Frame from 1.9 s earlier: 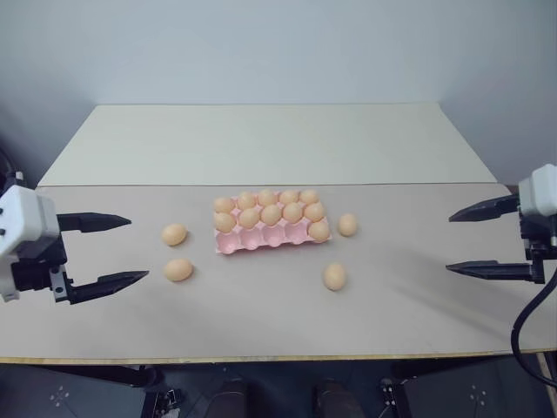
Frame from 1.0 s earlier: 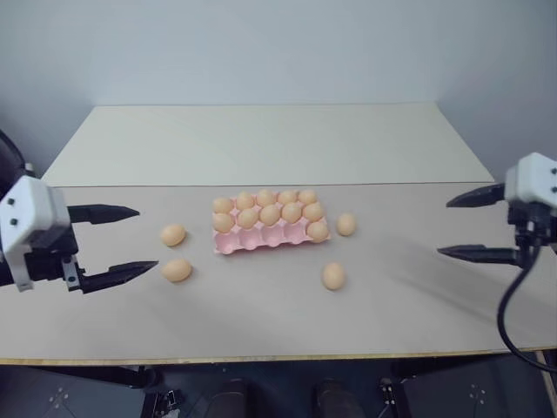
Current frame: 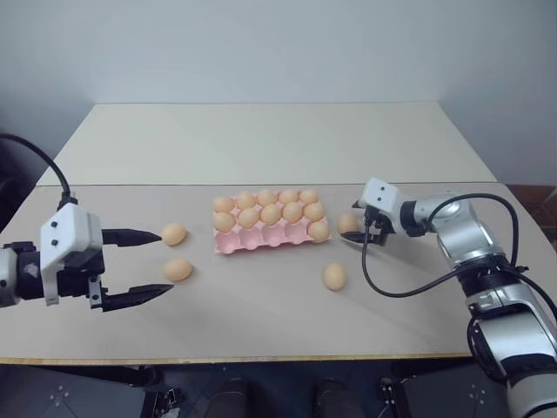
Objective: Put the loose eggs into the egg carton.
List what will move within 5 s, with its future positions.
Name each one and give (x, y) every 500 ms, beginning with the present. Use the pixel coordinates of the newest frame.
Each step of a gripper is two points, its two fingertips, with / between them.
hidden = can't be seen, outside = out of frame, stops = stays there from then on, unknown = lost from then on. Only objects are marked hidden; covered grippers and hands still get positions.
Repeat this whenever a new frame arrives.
brown egg: (347, 225) (347, 225) (326, 226) (304, 228) (291, 232) (296, 232) stops
left gripper: (162, 239)/(174, 285) (156, 238)/(170, 285) (151, 242)/(164, 288) (146, 246)/(158, 292) (144, 248)/(155, 294) (143, 246)/(155, 293) (143, 246)/(155, 293) (146, 244)/(158, 290) (149, 246)/(161, 293) stops
right gripper: (352, 206)/(339, 235) (346, 213)/(337, 234) (324, 206)/(315, 233) (303, 199)/(294, 231) (290, 195)/(280, 230) (334, 204)/(325, 243) (404, 236)/(400, 281) (380, 240)/(376, 283) (340, 254)/(336, 293) (329, 259)/(324, 293) (329, 261)/(326, 286)

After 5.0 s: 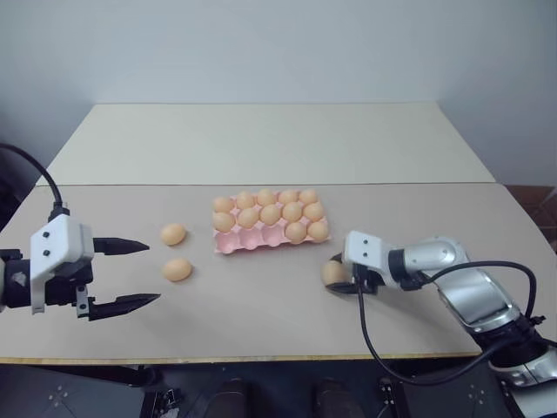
brown egg: (333, 273) (302, 253) (270, 233) (272, 234) stops
brown egg: (178, 270) (175, 270) (173, 271) (177, 270) (178, 270) (179, 269) (180, 268) (192, 249) (226, 225) (252, 231) (255, 236)
left gripper: (150, 248)/(161, 294) (146, 253)/(158, 300) (143, 259)/(154, 305) (139, 262)/(151, 308) (137, 271)/(153, 316) (158, 265)/(173, 303) (184, 254)/(197, 284) (195, 237)/(209, 258) (229, 213)/(243, 233) (250, 203)/(264, 232) (194, 215)/(209, 252)
right gripper: (329, 261)/(326, 286) (299, 233)/(293, 263) (270, 204)/(261, 240) (318, 214)/(313, 255) (360, 241)/(362, 287) (369, 245)/(368, 290) (370, 242)/(364, 285) (371, 236)/(361, 277) (372, 234)/(357, 275) stops

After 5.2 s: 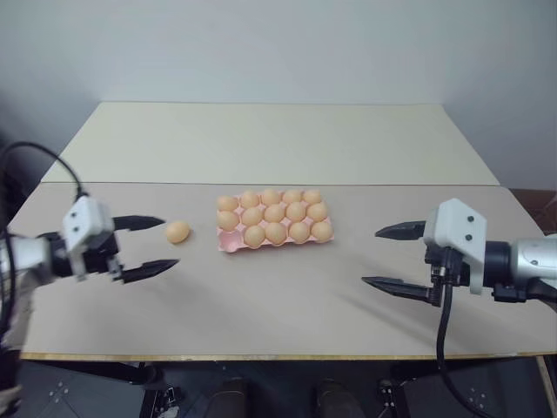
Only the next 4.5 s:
brown egg: (178, 232) (178, 232) (178, 232) (179, 232) (181, 232) (198, 208) (223, 219) (233, 238) stops
left gripper: (165, 221)/(180, 260) (120, 233)/(143, 272) (147, 207)/(174, 234) (176, 217)/(200, 235) (179, 222)/(197, 234) (197, 197)/(218, 211) (222, 207)/(239, 225) (231, 198)/(246, 224) (149, 221)/(163, 258) (106, 244)/(123, 287)
right gripper: (375, 234)/(361, 279) (366, 232)/(356, 278) (363, 233)/(355, 277) (370, 236)/(357, 279) (373, 234)/(359, 277) (372, 234)/(358, 275) (372, 230)/(353, 272) (374, 231)/(356, 273) (390, 243)/(379, 288) (416, 247)/(408, 291)

